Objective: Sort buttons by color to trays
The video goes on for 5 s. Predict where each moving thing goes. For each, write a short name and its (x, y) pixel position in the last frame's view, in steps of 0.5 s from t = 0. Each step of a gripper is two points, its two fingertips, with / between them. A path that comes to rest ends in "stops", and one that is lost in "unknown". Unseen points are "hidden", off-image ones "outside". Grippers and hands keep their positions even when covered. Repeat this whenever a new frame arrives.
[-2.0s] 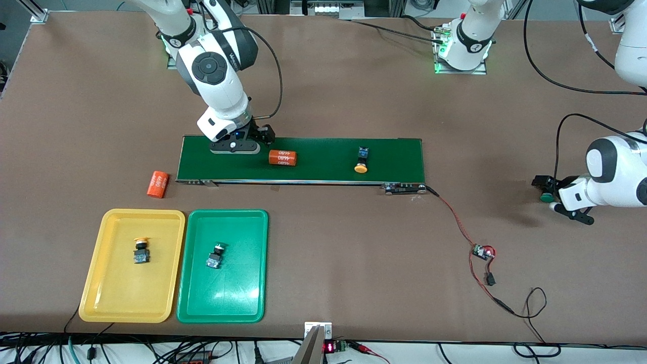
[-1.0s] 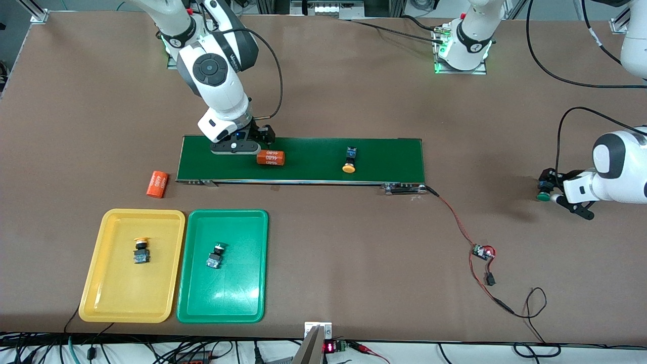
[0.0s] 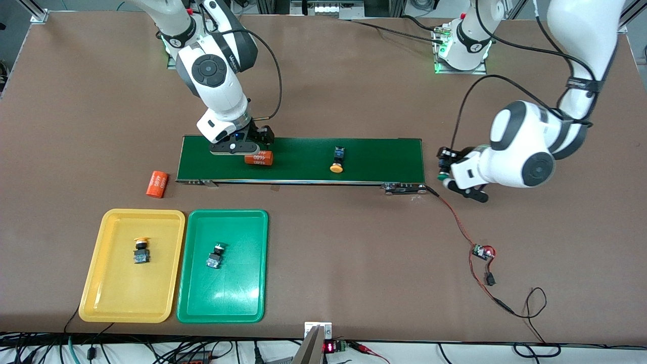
orange cylinder: (259, 158) (253, 158) (246, 158) (241, 157) (235, 157) (229, 157) (223, 157) (218, 157) (213, 157) (207, 157) (201, 156)
yellow push button: (338, 160) (331, 160) (325, 160) (320, 160) (314, 160) (308, 160) (302, 160) (297, 160) (291, 160) (286, 160) (282, 160)
green push button: (445, 168) (407, 158) hidden hidden hidden (383, 163) (377, 163) (372, 163) (366, 163) (360, 163) (355, 163)
robot's left gripper: (440, 156)/(450, 160) (403, 154)/(414, 156) (392, 153)/(405, 154) (393, 160)/(422, 162) (478, 182)/(509, 175) (542, 174)/(576, 171) (559, 158)/(599, 157) (560, 150)/(600, 150) (563, 151)/(603, 150) stops
robot's right gripper: (237, 147)/(265, 147) (237, 147)/(265, 148) (236, 147)/(265, 148) (238, 149)/(266, 149) (250, 152)/(278, 151) (256, 153)/(284, 153) (257, 154)/(285, 154) (262, 155)/(290, 156) (263, 156)/(291, 158) (267, 155)/(294, 157) (271, 155)/(293, 157)

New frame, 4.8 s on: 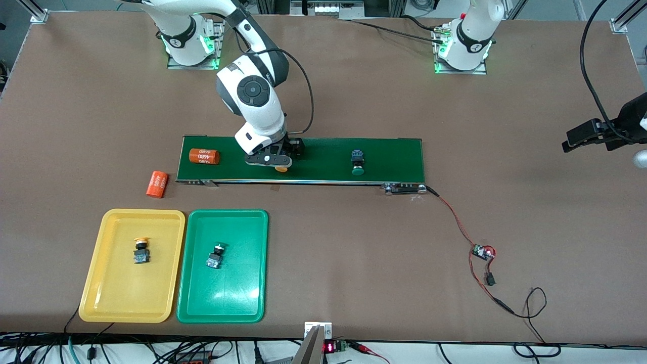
orange cylinder: (203, 157) (198, 156) (192, 157) (186, 159) (180, 162) (174, 163) (167, 162) (162, 162) stops
orange cylinder: (158, 184) (158, 184) (158, 184) (158, 184) (158, 184) (154, 185) (148, 187) (142, 188) stops
yellow push button: (282, 160) (282, 160) (261, 170) (215, 193) (168, 215) (148, 233) (155, 245) (162, 256) stops
green push button: (357, 163) (352, 163) (346, 163) (340, 162) (335, 162) (329, 162) (323, 162) (317, 162) (311, 162) (305, 162) (299, 162)
robot's right gripper: (268, 154)/(295, 157) (275, 156)/(290, 157) (277, 160)/(287, 160) (238, 186)/(249, 187) (162, 216)/(174, 215) (142, 236)/(153, 235) (147, 243)/(163, 241) (145, 238)/(174, 235) (194, 197)/(225, 198) (245, 160)/(277, 163) (260, 161)/(290, 163)

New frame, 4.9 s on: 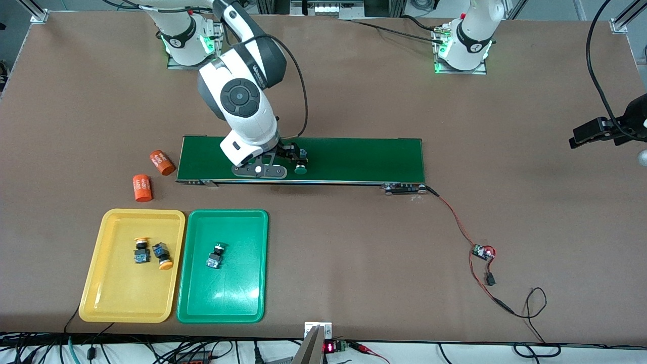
green push button: (300, 162) (295, 161) (289, 161) (286, 161) (277, 163) (254, 178) (239, 214) (245, 235) (246, 242) stops
robot's left gripper: (571, 144)/(612, 142) (571, 144)/(612, 142) (571, 144)/(612, 142) (570, 144)/(611, 142) (565, 143)/(606, 142) (560, 143)/(601, 142) (560, 143)/(601, 142) (560, 142)/(601, 142) (559, 142)/(601, 142) (556, 141)/(597, 141) (555, 133)/(598, 133)
robot's right gripper: (258, 157)/(288, 160) (265, 161)/(293, 162) (267, 157)/(295, 158) (266, 157)/(293, 158) (268, 160)/(280, 161) (253, 176)/(266, 176) (227, 220)/(240, 219) (240, 241)/(252, 240) (225, 245)/(252, 242) (187, 225)/(217, 224) (94, 183)/(132, 180)

